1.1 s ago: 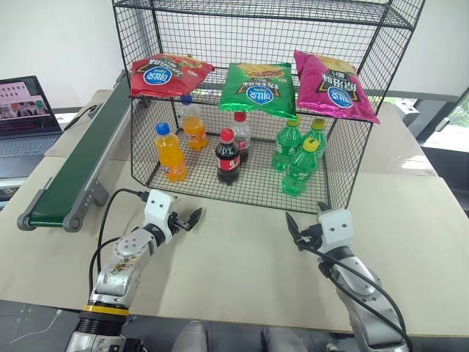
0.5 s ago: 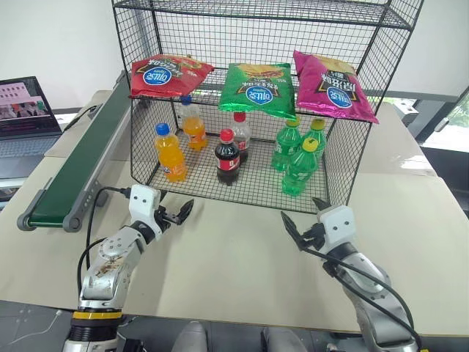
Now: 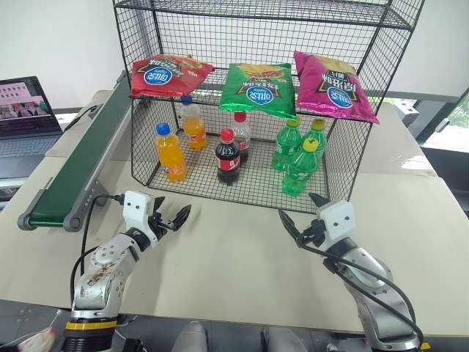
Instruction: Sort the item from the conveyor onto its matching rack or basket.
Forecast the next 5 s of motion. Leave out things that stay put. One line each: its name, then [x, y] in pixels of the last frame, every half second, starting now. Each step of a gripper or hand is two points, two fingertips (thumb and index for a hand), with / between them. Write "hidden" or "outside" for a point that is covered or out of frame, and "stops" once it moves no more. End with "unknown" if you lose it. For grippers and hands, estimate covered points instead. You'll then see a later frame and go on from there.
red chip bag: [169, 75] [170, 72] [62, 82] [126, 77] [112, 93] [99, 112] [87, 132] [72, 156] [53, 183] [42, 193] [31, 202]
left gripper: [164, 197]/[191, 205] [165, 195]/[191, 204] [163, 195]/[190, 204] [162, 196]/[189, 205] [148, 195]/[170, 202] [79, 191]/[87, 198] [21, 204]/[33, 230] [22, 207]/[35, 232] [21, 209]/[32, 233] [14, 206]/[22, 223] [8, 203]/[12, 213]
right gripper: [278, 209]/[309, 193] [278, 208]/[309, 191] [274, 205]/[305, 189] [272, 203]/[303, 187] [261, 199]/[289, 179] [228, 195]/[247, 161] [210, 201]/[221, 157] [205, 201]/[215, 155] stops
human hand: outside [145, 75]/[150, 89] [54, 62]/[51, 72] [113, 81]/[112, 78] [84, 94]/[89, 110] outside outside outside outside outside outside

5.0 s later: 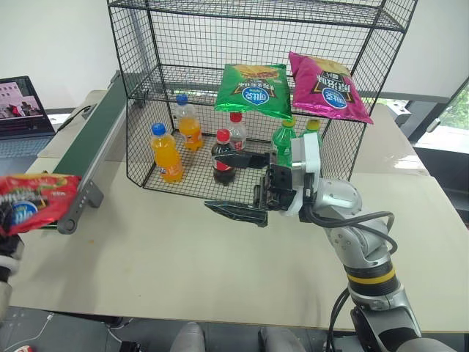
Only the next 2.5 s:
red chip bag: [31, 202] [108, 99] [163, 69] [173, 67] [173, 62] [173, 69]
left gripper: [8, 203]/[12, 213] [90, 85]/[93, 93] [146, 57]/[148, 65] [157, 60]/[160, 68] [150, 52]/[158, 66] [140, 57]/[148, 88]
right gripper: [204, 203]/[213, 157] [214, 179]/[233, 138] [224, 134]/[259, 97] [229, 128]/[267, 95] [229, 124]/[267, 89] [228, 127]/[265, 93]

